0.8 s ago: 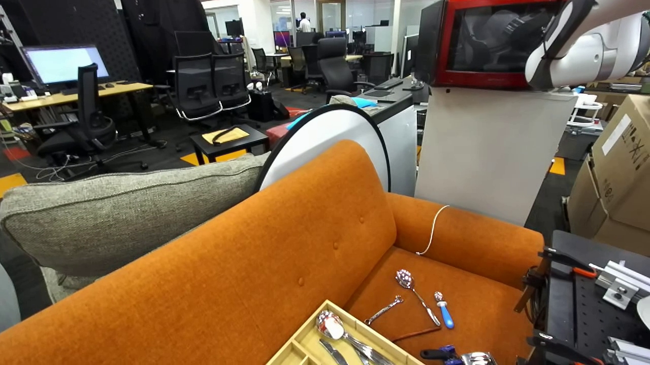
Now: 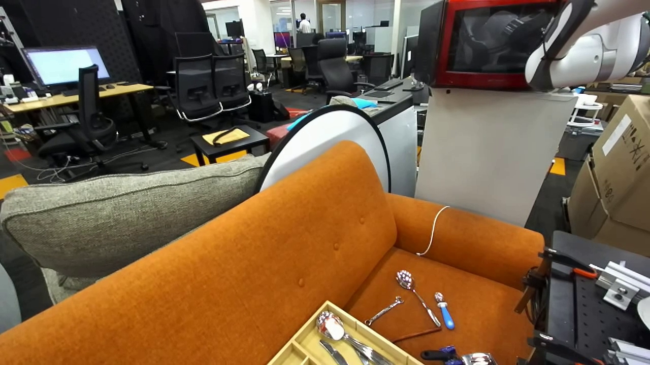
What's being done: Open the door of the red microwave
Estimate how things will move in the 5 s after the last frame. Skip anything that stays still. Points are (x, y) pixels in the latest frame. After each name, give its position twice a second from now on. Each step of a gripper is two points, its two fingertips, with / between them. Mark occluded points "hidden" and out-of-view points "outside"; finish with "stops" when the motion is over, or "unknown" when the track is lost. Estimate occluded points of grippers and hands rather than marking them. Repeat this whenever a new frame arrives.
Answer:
red microwave: (515, 42) (515, 42) (515, 42) (514, 43) (509, 44) (500, 45) (497, 45) (496, 45) stops
gripper: (572, 56)/(561, 56) (572, 56)/(561, 56) (572, 57)/(561, 56) (575, 58)/(564, 58) (572, 59)/(561, 59) (552, 59)/(542, 59) (546, 59)/(536, 60) (541, 60)/(532, 60) (535, 60)/(526, 61) (529, 60)/(508, 61) (520, 60)/(490, 60)

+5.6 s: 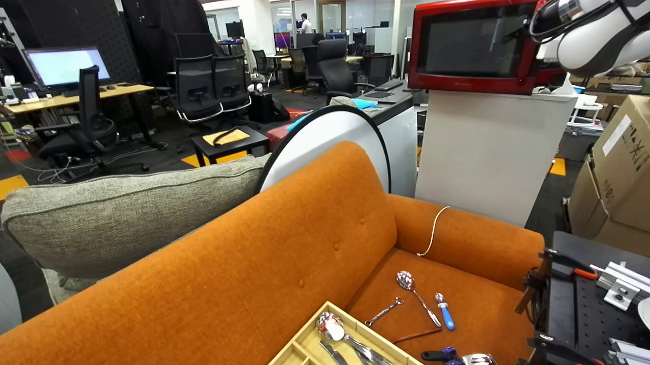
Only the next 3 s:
gripper: (538, 38)/(507, 38) (565, 7)/(529, 8) (537, 18)/(504, 18) (535, 20)/(502, 19) (535, 20)/(502, 19) (535, 20)/(502, 19) (541, 4)/(507, 3)

